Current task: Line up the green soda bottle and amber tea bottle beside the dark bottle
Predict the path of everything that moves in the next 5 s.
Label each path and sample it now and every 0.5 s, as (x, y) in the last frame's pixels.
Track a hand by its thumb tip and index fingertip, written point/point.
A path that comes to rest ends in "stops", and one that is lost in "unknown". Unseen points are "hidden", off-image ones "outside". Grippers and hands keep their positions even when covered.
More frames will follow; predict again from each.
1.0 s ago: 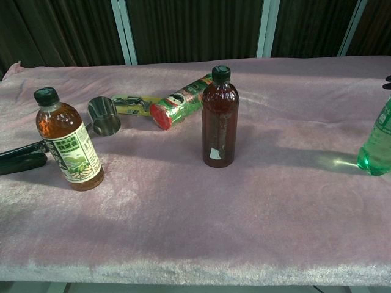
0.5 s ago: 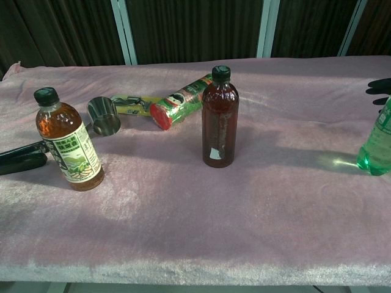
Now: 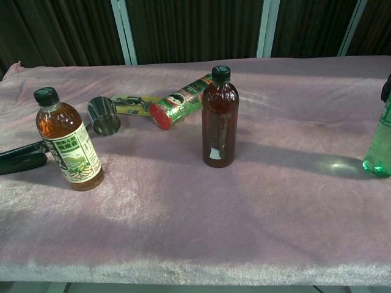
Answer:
green soda bottle: (389, 125) (368, 82) (303, 70) (271, 83) (272, 97) (266, 100) stops
left robot hand: outside outside outside outside outside outside outside outside (0, 136)/(7, 79) (3, 152)/(31, 92) (48, 158)/(70, 103)
right robot hand: (390, 105)/(382, 96) (354, 60)/(359, 53) (282, 57)/(288, 45) (247, 76)/(255, 64) (247, 93)/(255, 80) (241, 98)/(249, 84) (244, 105)/(249, 84) (280, 95)/(276, 17) outside outside outside

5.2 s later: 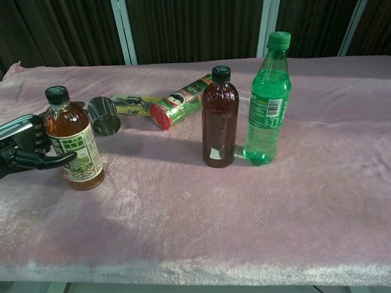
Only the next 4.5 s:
amber tea bottle: (74, 140) (77, 126) (104, 104) (156, 104) (180, 109) (189, 113) (186, 116) (183, 117) stops
left robot hand: (77, 154)/(85, 104) (87, 139)/(84, 98) (117, 114)/(110, 79) (169, 114)/(161, 83) (194, 118)/(184, 87) (203, 122)/(194, 91) (199, 124)/(191, 94) (193, 122)/(182, 82) outside outside

